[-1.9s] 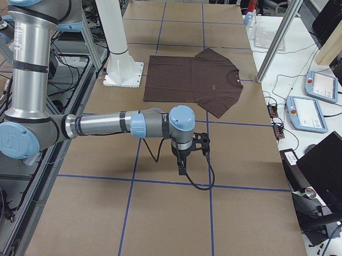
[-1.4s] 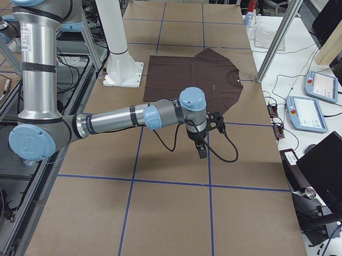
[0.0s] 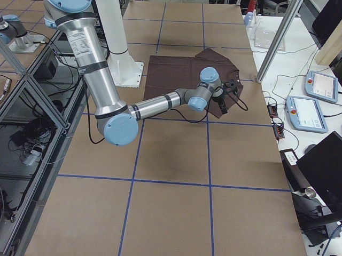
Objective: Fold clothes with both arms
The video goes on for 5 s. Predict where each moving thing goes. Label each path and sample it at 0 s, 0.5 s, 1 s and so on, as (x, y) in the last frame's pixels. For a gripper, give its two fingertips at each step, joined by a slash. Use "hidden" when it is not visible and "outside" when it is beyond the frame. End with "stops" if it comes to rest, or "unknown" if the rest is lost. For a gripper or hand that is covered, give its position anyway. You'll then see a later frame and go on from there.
robot's right gripper: (221, 101)/(225, 113) (220, 103)/(223, 113) (219, 109)/(221, 117) (218, 110)/(220, 118) (217, 111)/(219, 119) (217, 113)/(219, 119) (218, 113)/(219, 114) (220, 100)/(221, 100) (217, 84)/(217, 84) (217, 83)/(217, 84) (220, 74)/(222, 81)

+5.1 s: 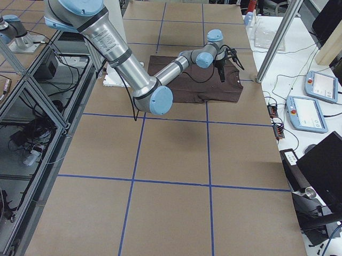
robot's left gripper: outside (212, 8)/(210, 12) (213, 30)/(213, 32) (212, 40)/(213, 42) (212, 44)/(212, 46) (209, 47)/(210, 49) (208, 48)/(209, 50) (208, 49)/(209, 51) (209, 49)/(209, 49) (211, 49)/(211, 49) (211, 55)/(211, 55)
robot's right gripper: (221, 73)/(223, 81) (223, 77)/(227, 88) (222, 80)/(226, 91) (221, 81)/(226, 92) stops

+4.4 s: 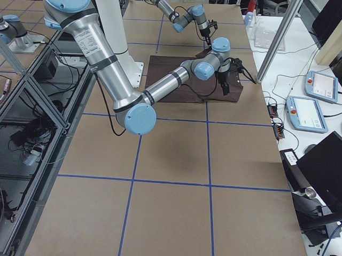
robot's left gripper: (210, 49)/(210, 49) (211, 54)/(211, 54) (210, 59)/(210, 59) (209, 58)/(210, 61) (205, 52)/(206, 58) (192, 51)/(191, 56) (172, 52)/(171, 56) (153, 54)/(153, 58) (149, 55)/(149, 58) stops
robot's right gripper: (220, 83)/(225, 94) (220, 83)/(225, 94) (220, 82)/(225, 93) (220, 82)/(225, 93) (209, 79)/(212, 91) (183, 75)/(183, 86) (159, 77)/(157, 87) (149, 77)/(147, 88) stops

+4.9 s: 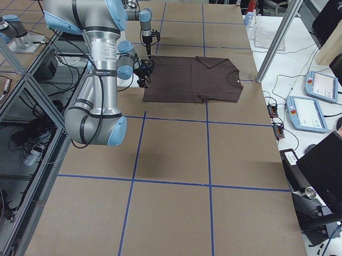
robot's right gripper: (149, 77)/(146, 88) (149, 77)/(147, 87) (149, 77)/(147, 87) (149, 77)/(147, 87) (149, 77)/(147, 87) (151, 84)/(148, 92) (149, 91)/(148, 97) (147, 95)/(145, 100) (146, 98)/(144, 103) (145, 99)/(145, 100) (144, 92)/(144, 92)

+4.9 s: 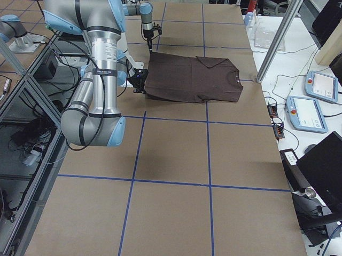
dark brown T-shirt: (192, 78) (177, 73) (181, 73) (186, 75) (192, 76) (193, 77) stops
robot's left gripper: (151, 54)/(151, 54) (144, 30)/(144, 30) (153, 26)/(153, 26) (177, 29)/(177, 29) (194, 36)/(194, 36) (203, 47)/(203, 47) (206, 53)/(206, 53) (207, 54)/(207, 54) (207, 53)/(207, 54) (202, 44)/(201, 50) (185, 46)/(184, 51)
robot's right gripper: (145, 93)/(145, 94) (137, 74)/(137, 74) (147, 69)/(147, 69) (174, 67)/(174, 68) (198, 78)/(198, 78) (211, 86)/(211, 86) (213, 92)/(213, 92) (214, 95)/(214, 95) (214, 94)/(214, 96) (215, 89)/(216, 97) (214, 88)/(216, 98)

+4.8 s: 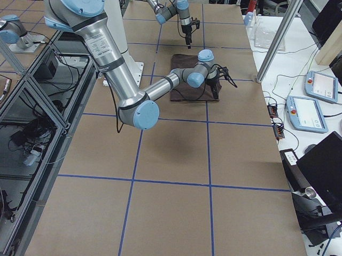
dark brown T-shirt: (194, 78) (194, 78) (194, 78) (195, 77) (199, 74) (203, 71) (208, 68) (213, 66) stops
robot's left gripper: (191, 44)/(190, 49) (177, 51)/(177, 55) (173, 56)/(173, 58) (173, 57)/(173, 57) (183, 52)/(183, 52) (205, 45)/(205, 45) (225, 45)/(225, 45) (230, 43)/(230, 45) (225, 38)/(224, 43) stops
robot's right gripper: (214, 89)/(216, 98) (214, 88)/(216, 98) (214, 88)/(216, 98) (214, 88)/(216, 98) (214, 87)/(216, 97) (214, 87)/(216, 97) (213, 86)/(216, 96) (212, 83)/(214, 93) (211, 72)/(210, 81) (210, 72)/(210, 77) (209, 76)/(208, 80)

